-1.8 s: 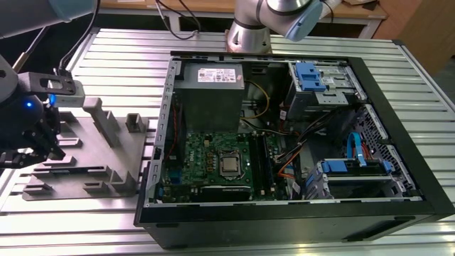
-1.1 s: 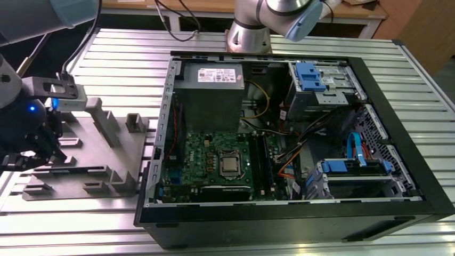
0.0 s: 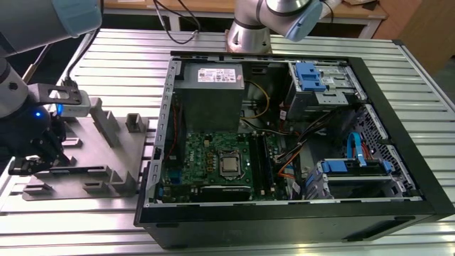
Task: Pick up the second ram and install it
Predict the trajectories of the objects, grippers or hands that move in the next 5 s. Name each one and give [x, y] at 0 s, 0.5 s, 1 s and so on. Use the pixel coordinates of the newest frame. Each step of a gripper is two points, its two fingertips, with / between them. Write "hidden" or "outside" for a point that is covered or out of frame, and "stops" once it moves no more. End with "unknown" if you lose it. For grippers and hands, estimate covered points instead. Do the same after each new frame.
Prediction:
gripper: [66, 172]/[66, 172] [67, 173]/[67, 173] [67, 174]/[67, 174] [67, 175]/[67, 175] [67, 175]/[67, 175] [67, 175]/[67, 175] [68, 173]/[67, 176] [69, 169]/[65, 180] stops

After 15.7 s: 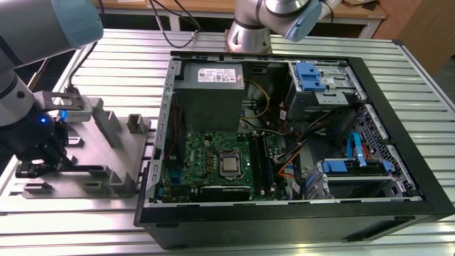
RAM stick: [70, 169] [69, 167] [68, 166] [66, 165] [64, 163] [62, 161] [60, 158] [57, 156] [54, 153] [51, 149] [48, 146]
gripper: [69, 175]/[69, 175] [68, 174]/[68, 174] [67, 172]/[67, 172] [65, 171]/[65, 171] [63, 169]/[63, 169] [60, 167]/[60, 167] [58, 165]/[58, 165] [55, 162]/[55, 162] [52, 159]/[52, 159] [48, 156]/[48, 157] [45, 154]/[45, 154]

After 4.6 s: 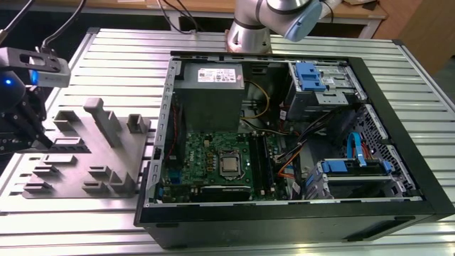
RAM stick: [50, 149] [47, 146] [43, 142] [38, 138] [32, 133] [26, 127] [20, 121] [16, 116] [11, 111] [6, 106] [1, 101]
gripper: [48, 156]/[48, 156] [44, 153]/[44, 153] [40, 149]/[40, 149] [35, 145]/[35, 145] [29, 140]/[29, 140] [23, 134]/[23, 134] [17, 129]/[17, 129] [10, 123]/[10, 123] [3, 117]/[3, 117] outside outside

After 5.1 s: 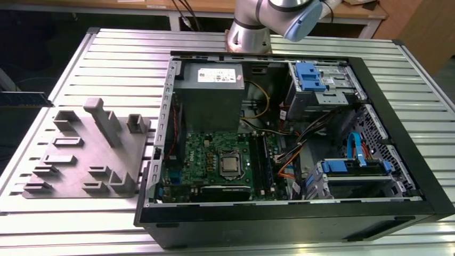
RAM stick: [0, 100] [7, 100] [14, 100] [21, 100] [31, 100] [41, 100] [51, 100] [61, 100] [71, 100] [81, 99] [90, 99]
gripper: outside outside [6, 108]/[6, 108] [17, 108]/[17, 108] [27, 108]/[27, 108] [36, 107]/[36, 107] [47, 107]/[47, 107] [57, 107]/[57, 107] [67, 107]/[67, 107] [77, 106]/[77, 106] [88, 106]/[88, 106]

